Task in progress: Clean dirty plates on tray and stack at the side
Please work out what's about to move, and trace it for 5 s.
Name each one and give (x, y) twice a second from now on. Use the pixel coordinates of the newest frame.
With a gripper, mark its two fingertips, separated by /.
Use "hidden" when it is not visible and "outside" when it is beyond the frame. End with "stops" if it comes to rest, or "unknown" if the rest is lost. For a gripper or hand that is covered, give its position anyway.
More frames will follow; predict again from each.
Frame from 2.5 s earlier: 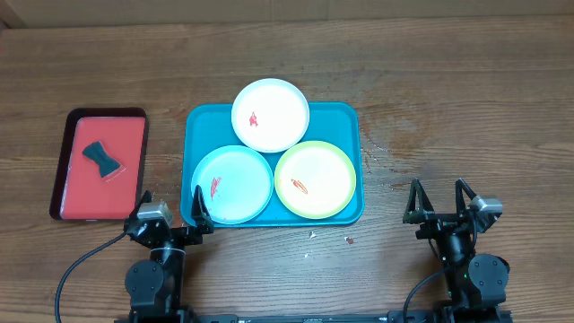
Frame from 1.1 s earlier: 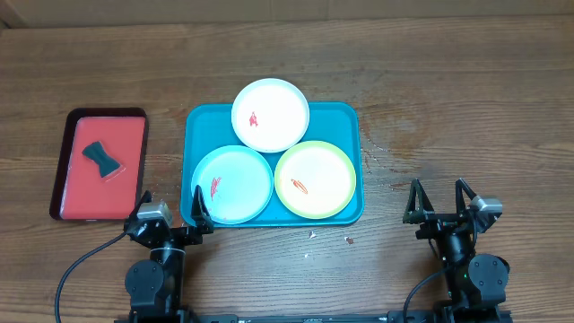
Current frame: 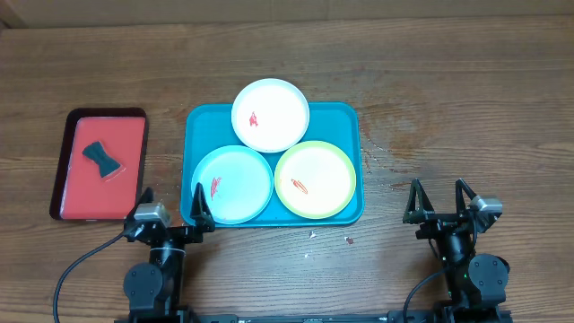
pink and green sponge: (103, 160) (103, 160) hidden (103, 160) (103, 160) (103, 160) (103, 160) (103, 160) (96, 154) (74, 135) (82, 144)
robot's left gripper: (154, 188)/(199, 184) (150, 177)/(202, 182) (128, 149)/(182, 141) (43, 165)/(78, 124) (65, 147)/(97, 115) (87, 165)/(115, 139) (92, 168)/(114, 147) (95, 172)/(114, 156) (101, 169)/(101, 168) (75, 130)/(75, 130) (74, 147)/(74, 147)

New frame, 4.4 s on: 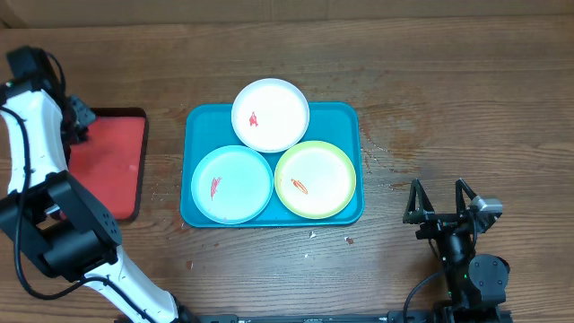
pink and green sponge: (72, 133) (82, 144) hidden hidden (59, 124) (65, 135) (63, 133) hidden hidden hidden hidden
robot's left gripper: (75, 134)/(76, 133) (79, 148)/(79, 148) (92, 124)/(93, 124) (66, 142)/(66, 141) (77, 146)/(77, 146) (74, 139)/(74, 139) (66, 136)/(66, 136) (82, 141)/(82, 141) (91, 136)/(91, 136) (90, 130)/(90, 130) (86, 126)/(86, 126)
robot's right gripper: (415, 179)/(461, 179) (415, 179)/(461, 179) (415, 179)/(461, 179) (415, 179)/(461, 179) (415, 179)/(461, 179) (415, 179)/(461, 179) (415, 179)/(461, 178) (419, 171)/(472, 159) (385, 122)/(435, 101) (356, 110)/(395, 110) (275, 135)/(310, 121)

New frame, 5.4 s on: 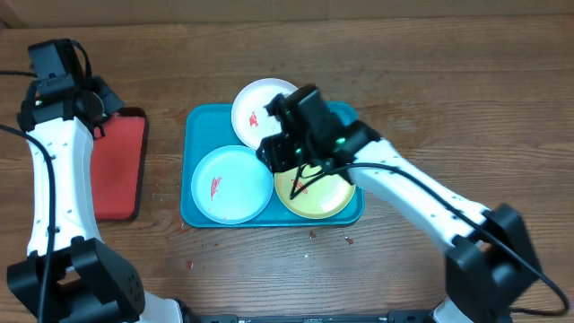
pink and green sponge: (100, 117) (139, 109) (145, 111) (154, 113) (170, 116) (188, 132) (219, 162) (225, 173) (227, 180) (225, 187) (220, 189)
robot's left gripper: (102, 106)/(102, 106) (139, 112)/(139, 112) (141, 113)/(142, 113) (158, 115)/(158, 115) (168, 116)/(168, 116) (191, 134)/(191, 134) (219, 164)/(219, 164) (225, 174)/(229, 173) (224, 176)/(235, 174) (227, 177)/(228, 177) (213, 191)/(213, 191)
robot's right gripper: (263, 157)/(280, 151) (264, 149)/(281, 144) (267, 152)/(285, 147) (258, 158)/(273, 154) (267, 168)/(279, 164) (272, 168)/(275, 167) stops

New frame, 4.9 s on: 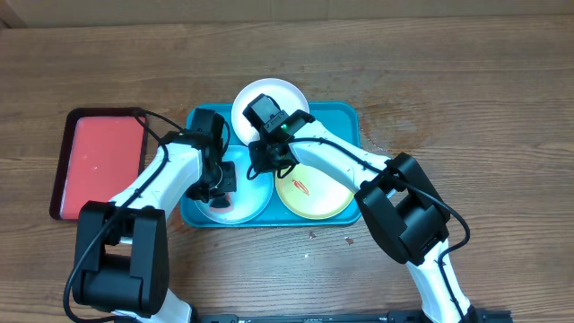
pink and green sponge: (221, 193) (220, 179) (233, 184) (226, 184) (219, 183) (212, 183) (220, 168) (228, 160) (235, 168) (225, 178) (210, 169)
light blue plate: (232, 185) (230, 178) (229, 178) (227, 175) (226, 172) (225, 170) (227, 167) (228, 166) (226, 168) (223, 168) (223, 165)
white plate: (270, 115) (274, 112) (274, 112) (275, 112) (276, 111) (277, 110) (280, 109) stops
robot's left gripper: (220, 192)/(220, 192) (215, 171)/(215, 171) (233, 181)/(233, 181) (192, 175)/(192, 175) (223, 161)/(224, 161) (206, 178)/(206, 178) (214, 149)/(214, 149) (226, 157)/(226, 157) (246, 171)/(246, 171) (221, 177)/(222, 177) (192, 163)/(192, 163)

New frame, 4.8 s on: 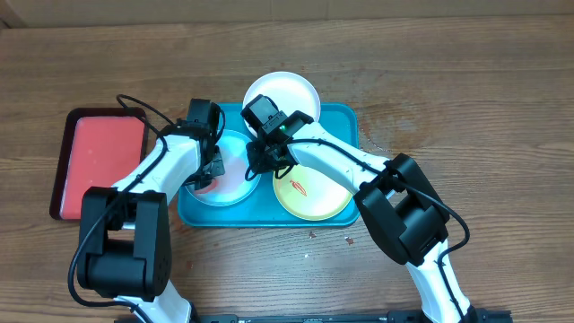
pink and green sponge: (207, 177) (215, 157) (239, 160) (190, 146) (138, 155) (110, 169) (99, 175) (89, 181) (84, 183) stops
light blue plate: (222, 168) (225, 160) (227, 161) (227, 170) (220, 171) (218, 160) (220, 145) (223, 130) (223, 128) (218, 144) (226, 146)
robot's left gripper: (194, 174)/(195, 174) (215, 150)/(216, 150) (242, 157)/(243, 157) (203, 157)/(203, 157) (127, 153)/(127, 153) (98, 164)/(99, 164) (77, 177)/(77, 176) stops
robot's right gripper: (268, 167)/(272, 166) (271, 167)/(274, 166) (272, 167)/(275, 166) (271, 167)/(274, 166) (261, 156)/(261, 156) (253, 134)/(253, 134) (251, 111)/(251, 111) (247, 105)/(247, 105) (247, 105)/(247, 105) (240, 122)/(240, 122) (240, 119)/(240, 119)

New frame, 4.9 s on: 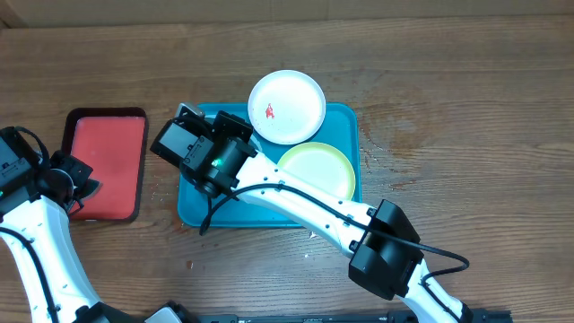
light blue plate: (222, 151) (246, 129) (270, 108) (310, 86) (383, 91) (406, 106) stops
robot's right gripper: (243, 125)/(243, 125) (250, 107)/(250, 107) (256, 114)/(256, 114) (364, 80)/(364, 80) (437, 100)/(437, 100) (448, 122)/(451, 123) (441, 93)/(460, 102) (332, 71)/(355, 68) (317, 102)/(337, 95) (322, 104)/(337, 99) (327, 105)/(327, 104)

